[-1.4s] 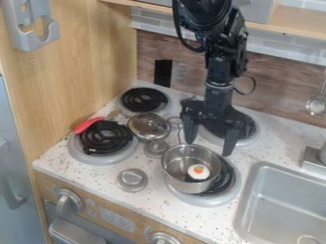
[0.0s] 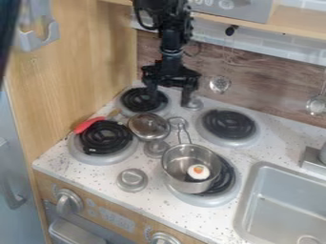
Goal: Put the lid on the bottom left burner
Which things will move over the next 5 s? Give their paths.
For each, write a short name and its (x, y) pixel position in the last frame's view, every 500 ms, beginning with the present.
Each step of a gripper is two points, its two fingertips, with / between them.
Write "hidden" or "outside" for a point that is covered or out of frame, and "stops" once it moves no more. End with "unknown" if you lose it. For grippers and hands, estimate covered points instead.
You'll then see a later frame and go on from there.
round silver pot lid: (149, 127) (149, 127) (149, 127) (149, 127) (149, 127) (149, 127) (149, 127) (143, 105) (125, 123) (118, 129) (111, 134)
black robot gripper: (152, 102)/(184, 106) (152, 108)/(182, 114) (149, 110)/(178, 120) (147, 112)/(175, 121) (144, 115)/(170, 124) (136, 119)/(160, 126) (143, 123)/(154, 126) (134, 103)/(146, 104) (119, 121)/(130, 121) (112, 126)/(124, 126) (106, 132)/(117, 131)

